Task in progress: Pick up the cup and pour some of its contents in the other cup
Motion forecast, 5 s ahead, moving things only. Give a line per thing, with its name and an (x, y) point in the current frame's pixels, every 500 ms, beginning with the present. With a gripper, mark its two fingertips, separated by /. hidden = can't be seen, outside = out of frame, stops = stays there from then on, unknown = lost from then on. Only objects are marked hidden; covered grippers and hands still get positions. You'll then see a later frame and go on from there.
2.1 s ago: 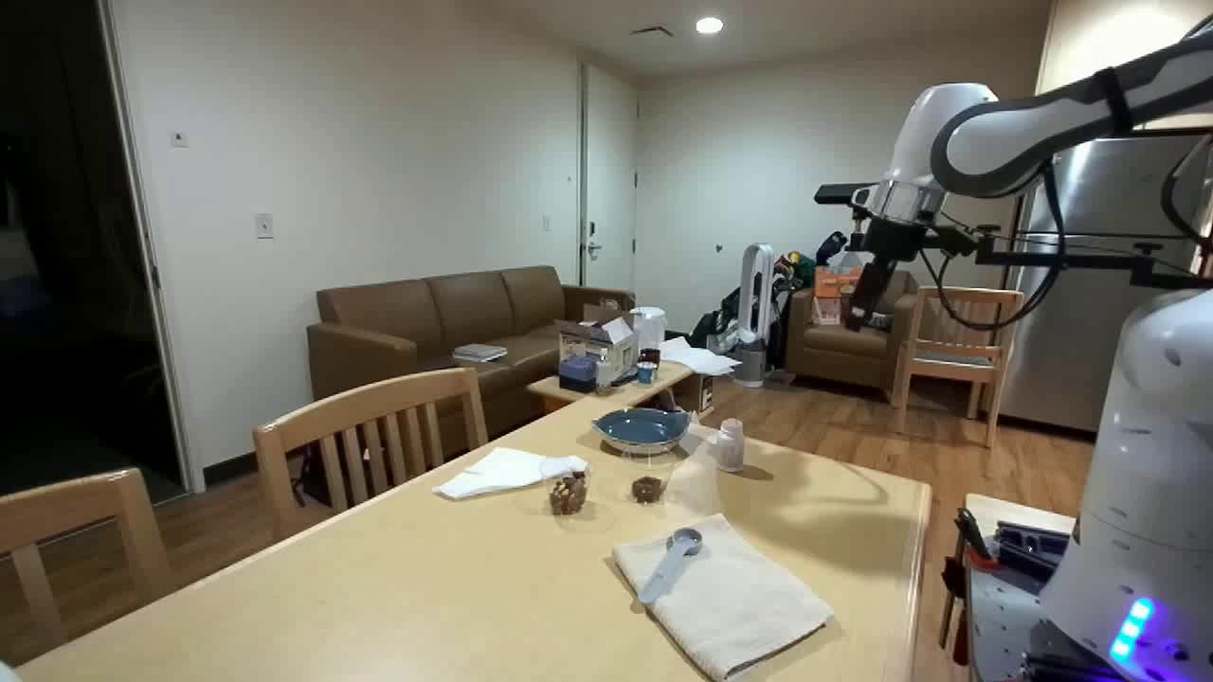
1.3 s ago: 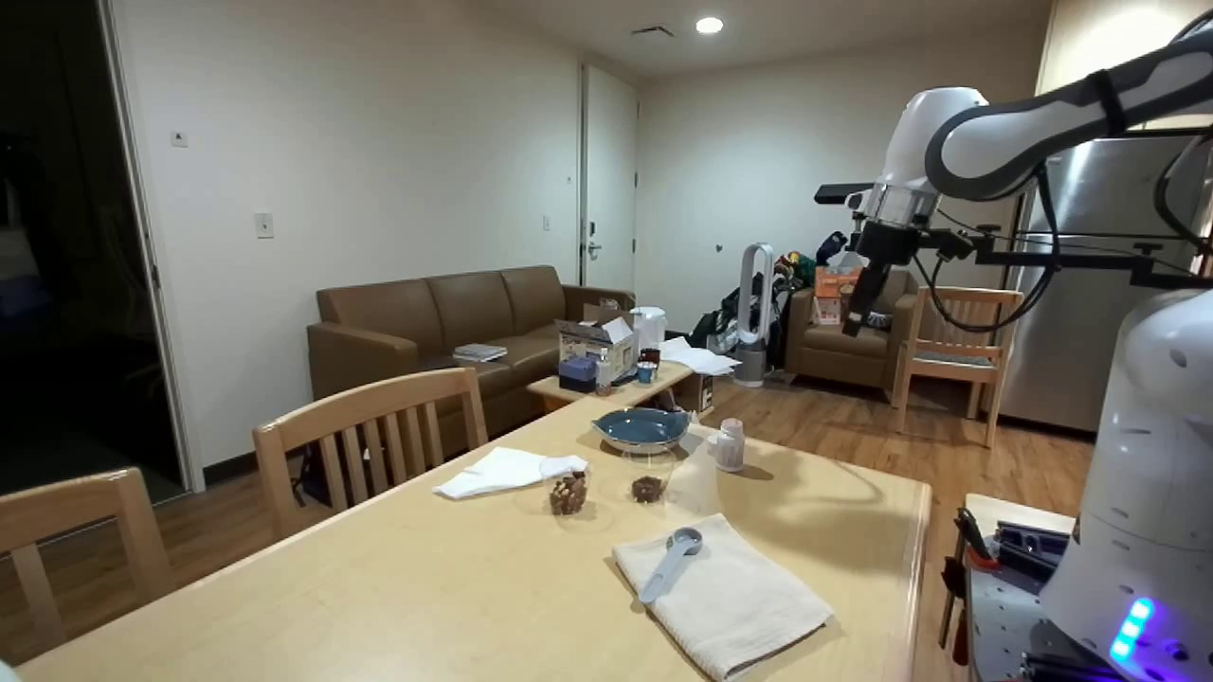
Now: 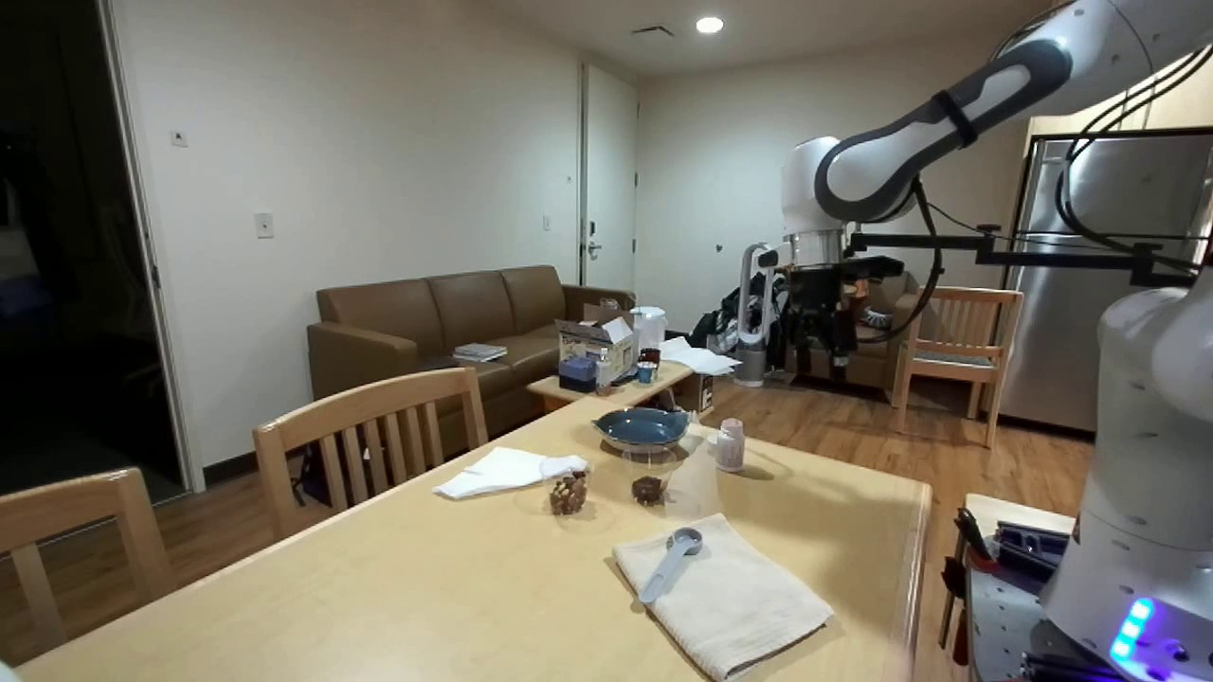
gripper: (806, 373)/(836, 382) (785, 369)/(810, 381) (753, 389)/(774, 409) (733, 414)/(757, 437) (697, 430)/(732, 455) (704, 438)/(745, 458) (693, 445)/(740, 458) (674, 443)/(719, 460) (668, 460)/(712, 480) (654, 444)/(695, 467) (654, 454)/(693, 476)

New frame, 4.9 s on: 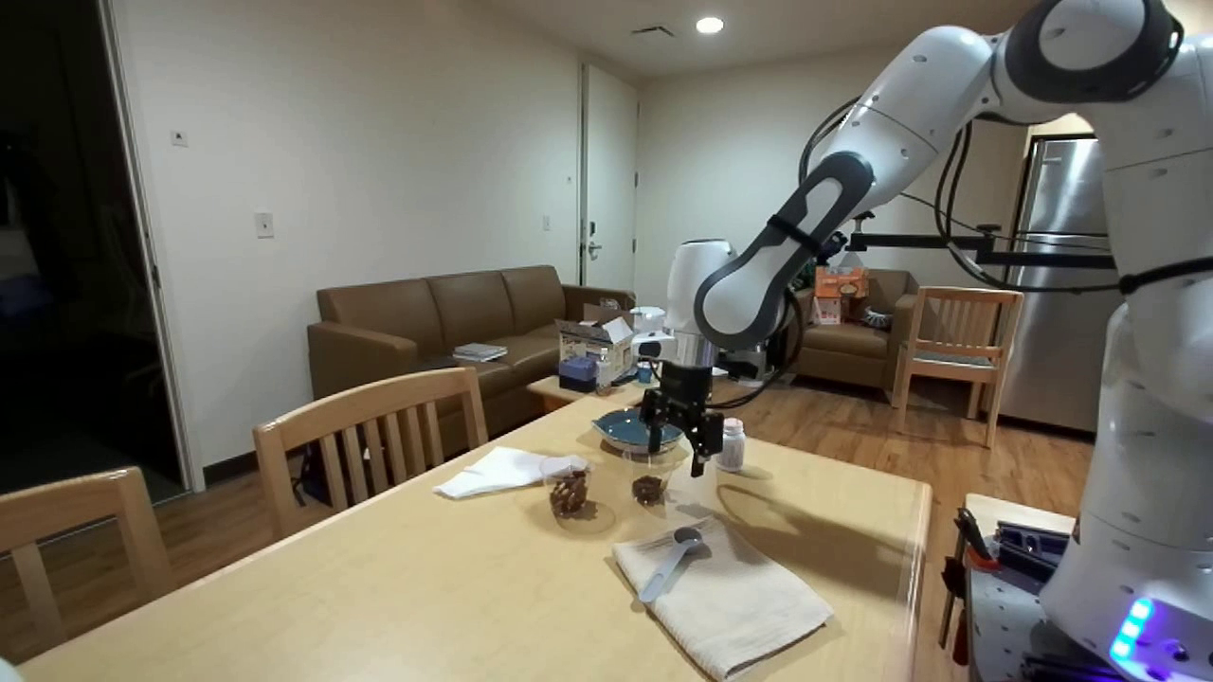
clear plastic cup with dark pieces: (648, 475) (648, 475) (648, 475) (652, 472) (682, 476) (717, 470) (729, 439) (752, 451) (766, 469) (781, 486) (788, 492)
gripper: (656, 452)/(695, 474) (646, 462)/(682, 482) (654, 475)/(671, 484) (667, 468)/(668, 469) (698, 478)/(699, 480) (743, 481)/(745, 482) (745, 439)/(746, 440) (769, 448)/(770, 449) (779, 462)/(781, 463) (800, 487)/(802, 489) (802, 490)/(809, 494)

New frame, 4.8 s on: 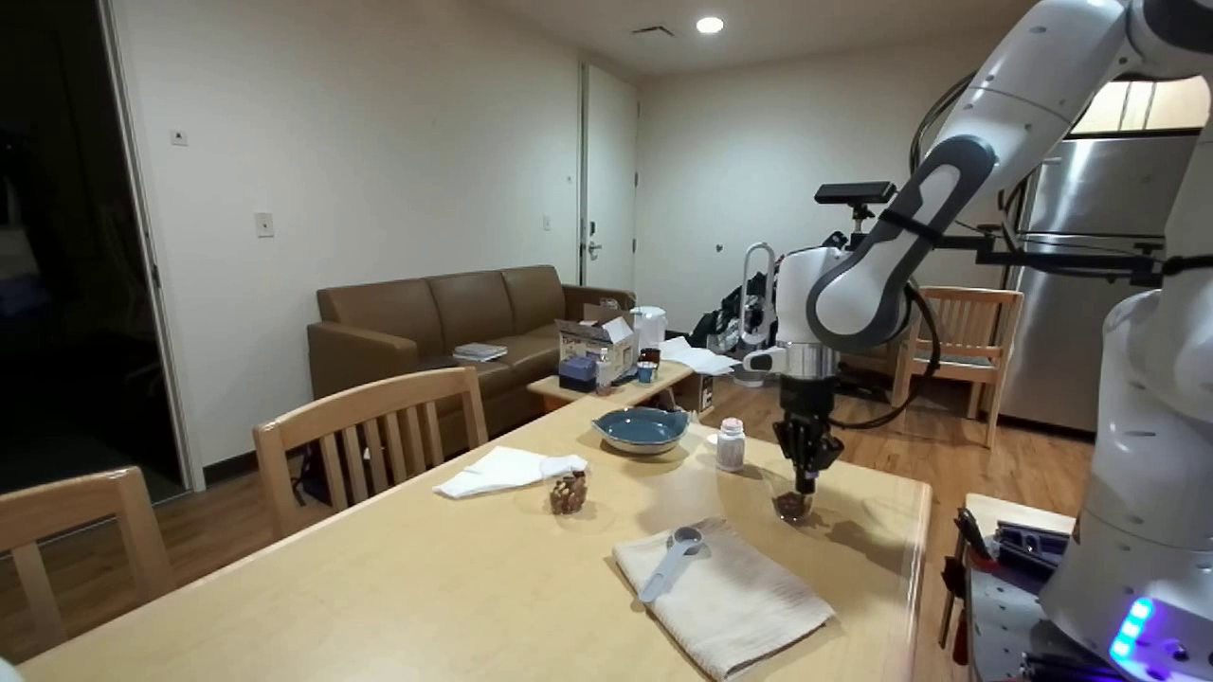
gripper: (805, 491)/(806, 492) (789, 482)/(807, 493) (748, 441)/(788, 464) (662, 444)/(713, 467) (627, 461)/(676, 483) (592, 454)/(635, 487) (567, 456)/(597, 494) (571, 438)/(590, 480) (571, 429)/(579, 475) (578, 427)/(595, 472) (575, 422)/(601, 469)

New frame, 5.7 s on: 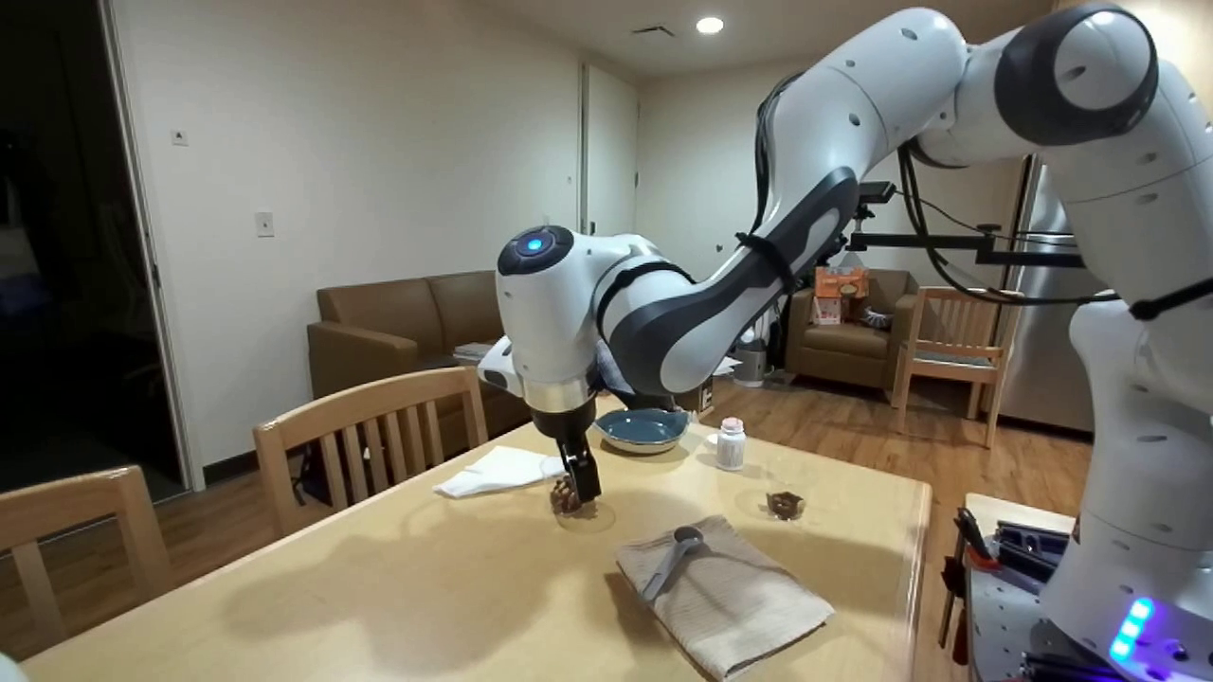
gripper: (565, 445)/(584, 496) (563, 432)/(573, 488) (574, 431)/(559, 488) (591, 426)/(560, 476) (566, 445)/(521, 487) (561, 451)/(516, 491) (570, 447)/(524, 478) (563, 454)/(520, 483) (561, 461)/(521, 489) (568, 474)/(529, 501) (562, 492)/(542, 506)

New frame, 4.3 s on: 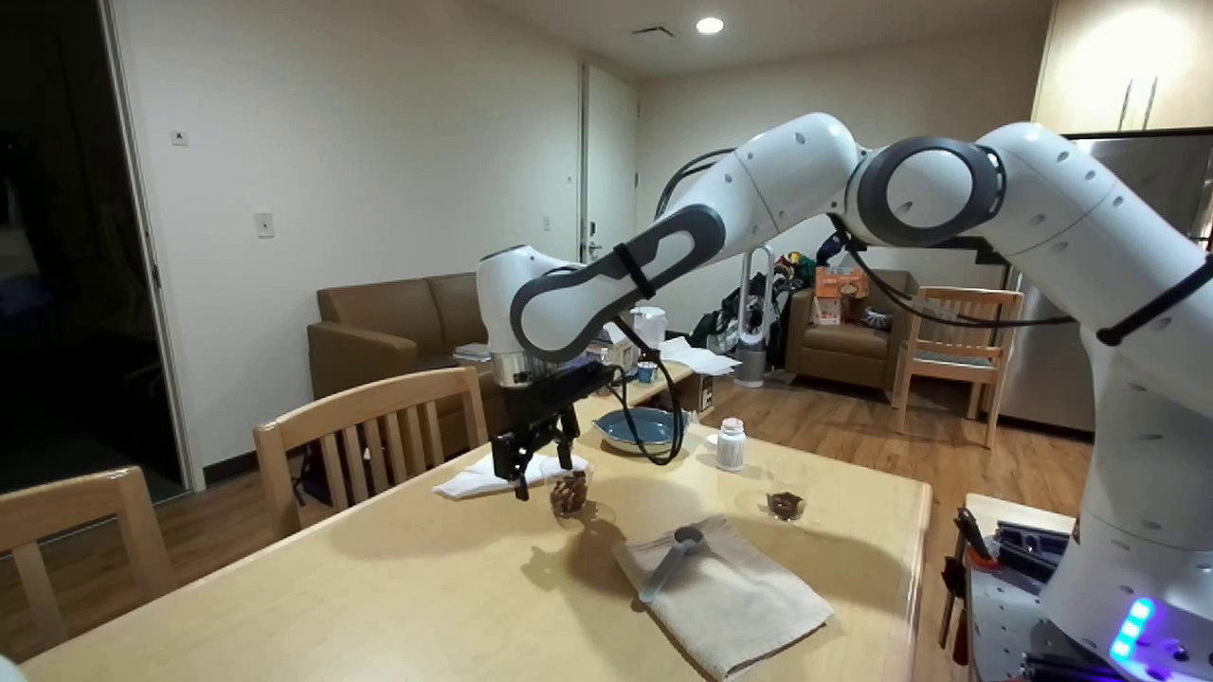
clear plastic cup with brown nuts: (567, 487) (567, 487) (570, 491) (578, 491) (595, 484) (632, 466) (653, 474) (672, 482) (666, 488) (676, 454) (691, 451)
gripper: (566, 468)/(525, 496) (565, 488)/(538, 506) (559, 502)/(552, 507) (557, 504)/(555, 506) (576, 486)/(573, 487) (618, 453)/(615, 453) (652, 473)/(649, 474) (653, 487)/(650, 489) (643, 495)/(640, 496) (655, 445)/(652, 444) (680, 436)/(677, 436)

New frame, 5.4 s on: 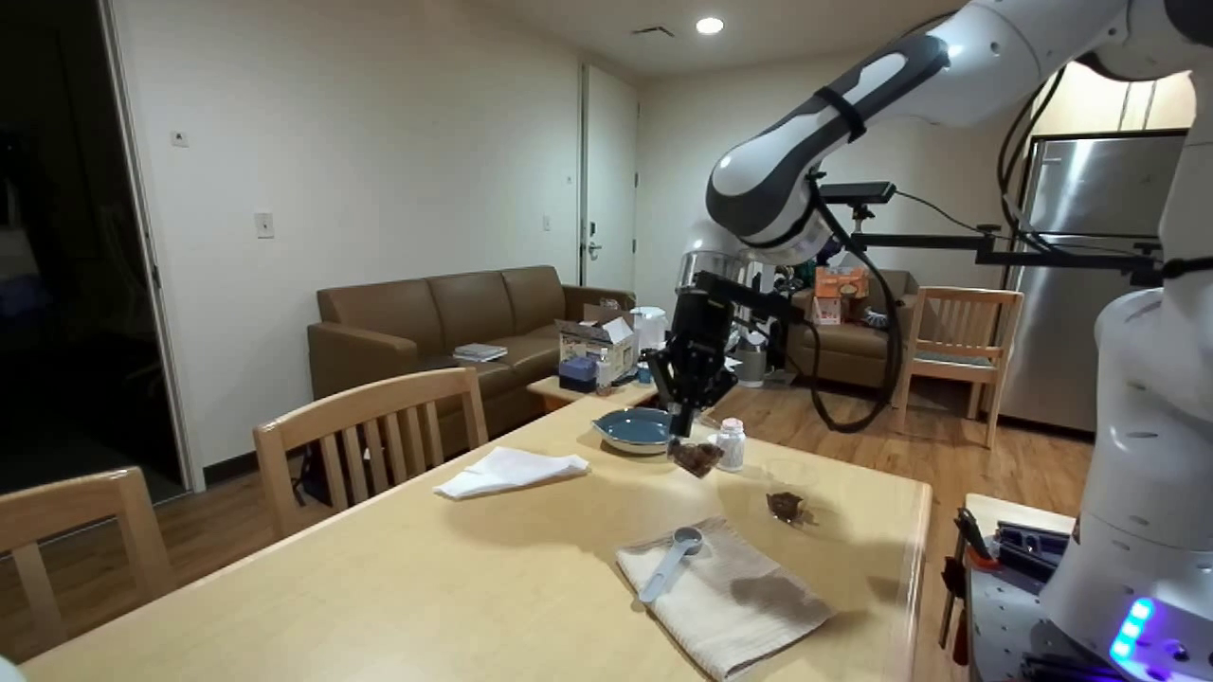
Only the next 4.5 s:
clear plastic cup with brown nuts: (703, 449) (726, 415) (720, 403) (711, 393) (715, 397) (720, 401) (730, 414) (746, 432) (758, 438) (755, 429)
gripper: (681, 436)/(678, 436) (708, 397)/(705, 396) (717, 395)/(714, 394) (695, 378)/(693, 376) (715, 384)/(713, 382) (710, 383)/(708, 381) (711, 397)/(709, 395) (727, 416)/(725, 414) (739, 423)/(737, 422) (734, 409)/(732, 408)

